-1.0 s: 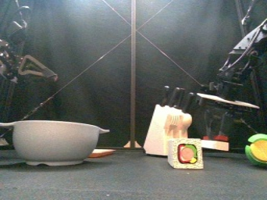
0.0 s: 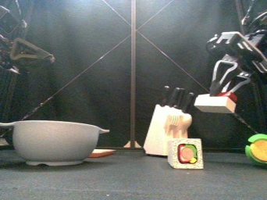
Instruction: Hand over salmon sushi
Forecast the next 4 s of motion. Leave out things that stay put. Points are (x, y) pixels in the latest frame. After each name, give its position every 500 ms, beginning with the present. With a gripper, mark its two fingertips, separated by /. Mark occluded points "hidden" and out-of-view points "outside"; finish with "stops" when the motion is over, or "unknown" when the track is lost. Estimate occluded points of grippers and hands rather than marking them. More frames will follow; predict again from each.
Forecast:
salmon sushi toy: (216, 103) (203, 97) (150, 73) (114, 76) (98, 62) stops
left gripper: (53, 58)/(53, 61) (49, 54)/(57, 66) (50, 43)/(65, 63) (67, 50)/(80, 70) (75, 50)/(87, 70) (82, 53)/(90, 72) (85, 55)/(90, 71) (87, 57)/(91, 70) (90, 58)/(91, 69)
right gripper: (212, 96)/(222, 95) (200, 88)/(210, 88) (150, 63)/(160, 68) (114, 69)/(123, 73) (97, 54)/(106, 60) (95, 55)/(104, 60) stops

